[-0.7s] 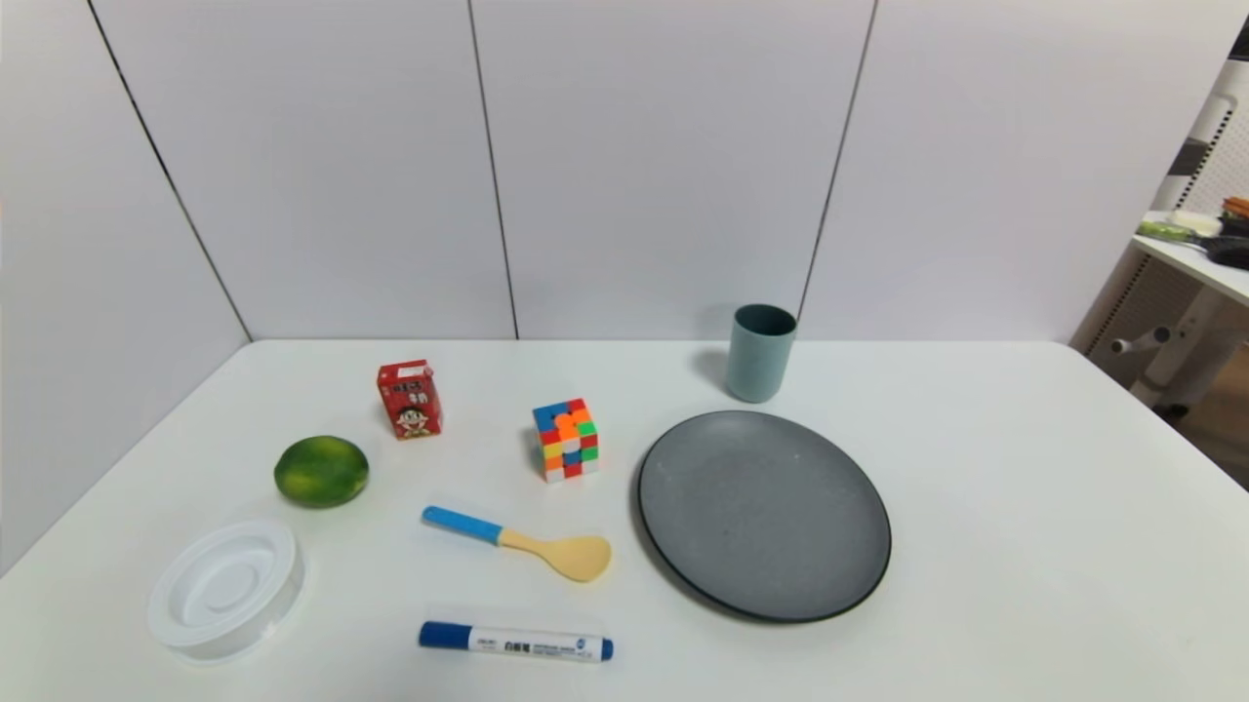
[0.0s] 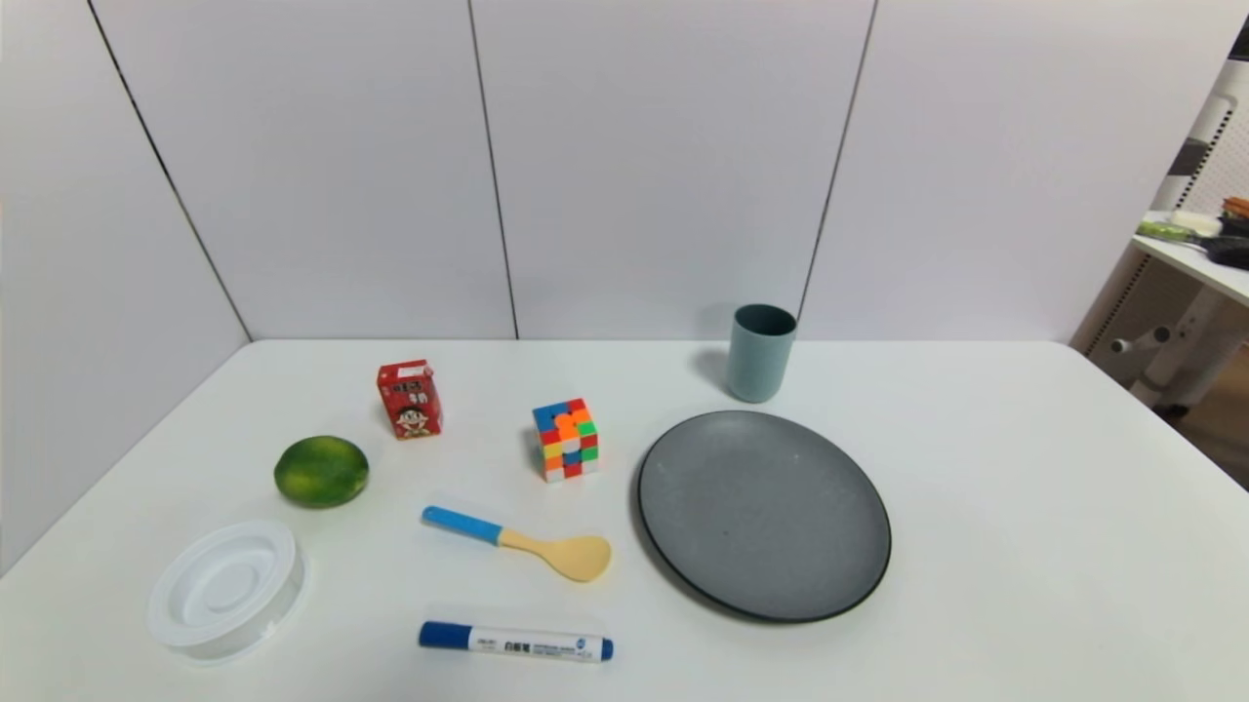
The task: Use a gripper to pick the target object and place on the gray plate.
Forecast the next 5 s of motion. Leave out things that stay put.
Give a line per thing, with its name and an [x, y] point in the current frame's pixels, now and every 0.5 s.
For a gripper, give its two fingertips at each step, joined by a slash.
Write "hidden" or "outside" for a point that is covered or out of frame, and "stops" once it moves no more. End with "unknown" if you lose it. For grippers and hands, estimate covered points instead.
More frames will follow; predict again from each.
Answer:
robot's left gripper: outside outside outside/[6, 577] [18, 408]/[156, 428] [137, 487]/[254, 516] [179, 538]/[286, 565] [210, 562]/[310, 588] [233, 556]/[329, 584] [258, 542]/[351, 570] [266, 548]/[358, 576] [269, 554]/[361, 578]

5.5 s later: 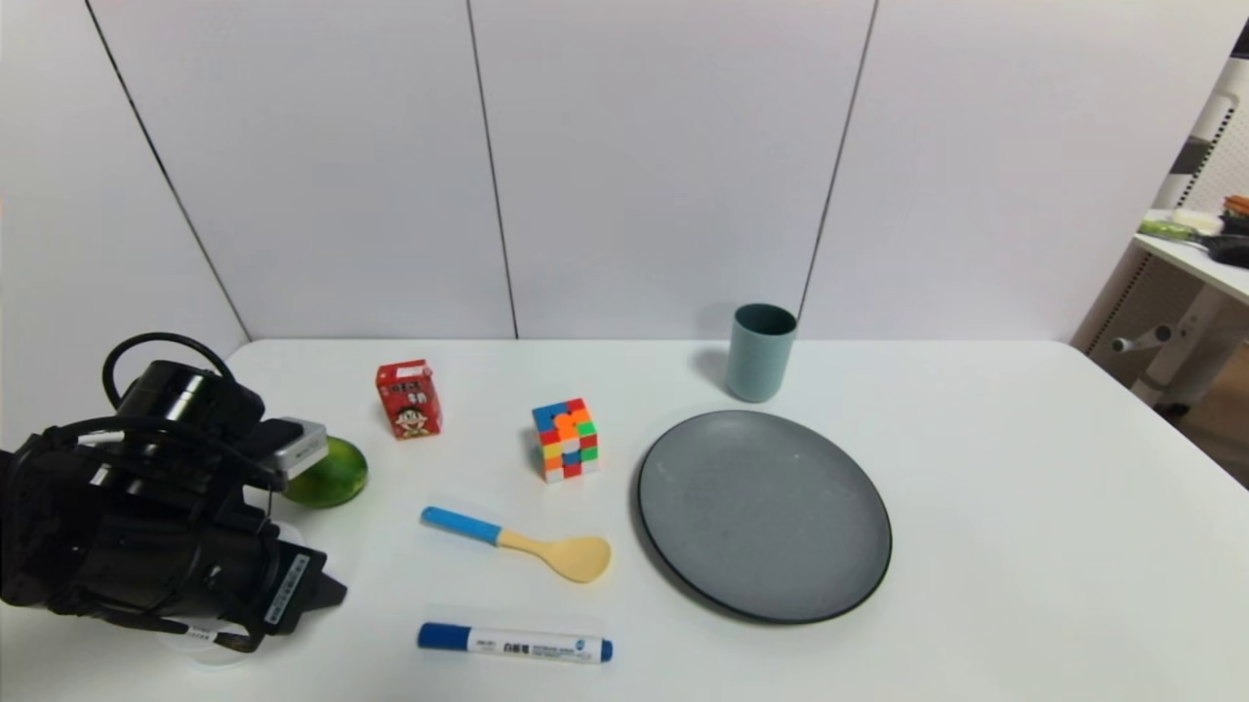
white round plastic container: [230, 589] [254, 579] [357, 521] [499, 440] [642, 359] [772, 431] [767, 497] [755, 501] stops
robot's left gripper: [285, 566]/[340, 581] [303, 586]/[313, 588] [310, 547]/[321, 550] [407, 396]/[417, 401] [673, 359]/[683, 366] [836, 451]/[847, 460] [812, 501]/[835, 524] [808, 401]/[880, 462] [490, 111]/[578, 163] outside/[71, 305] outside

